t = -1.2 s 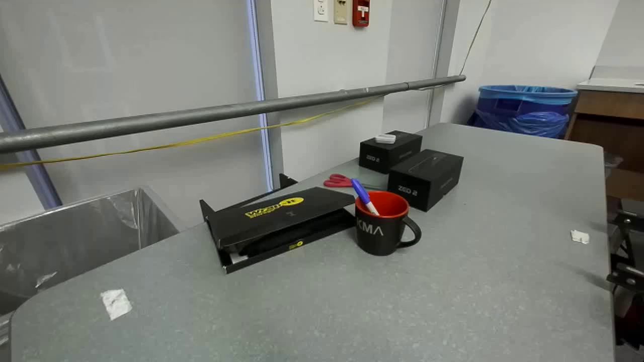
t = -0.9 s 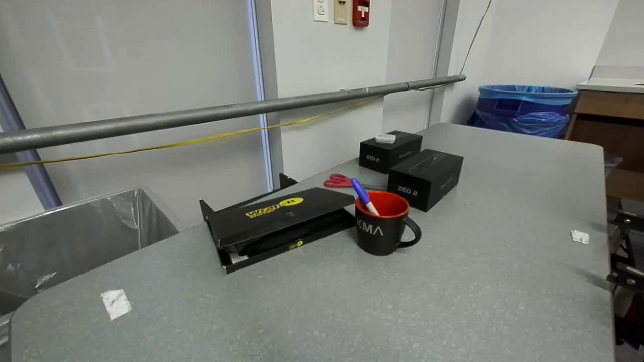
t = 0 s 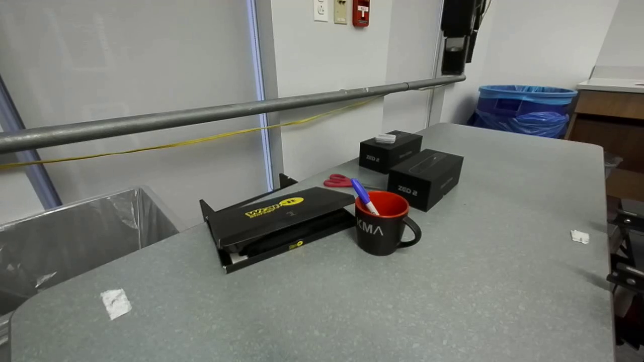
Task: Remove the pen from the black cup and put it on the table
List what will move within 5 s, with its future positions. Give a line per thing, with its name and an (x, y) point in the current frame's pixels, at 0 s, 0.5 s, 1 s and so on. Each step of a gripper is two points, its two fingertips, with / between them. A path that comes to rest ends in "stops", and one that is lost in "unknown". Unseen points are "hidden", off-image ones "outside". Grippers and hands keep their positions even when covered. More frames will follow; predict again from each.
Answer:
white pen with blue cap: (374, 209) (374, 209) (374, 209) (374, 209) (374, 209) (374, 209) (374, 209) (374, 197) (373, 184) (452, 159) (499, 204)
black robot gripper: (452, 74)/(466, 63) (425, 105)/(441, 92) (398, 135)/(417, 120) (377, 153)/(398, 137) (356, 170)/(380, 152) (355, 192)/(378, 172) (353, 199)/(370, 184) (352, 184)/(365, 173) (351, 165)/(360, 159) (422, 143)/(429, 137) (466, 193)/(470, 185)

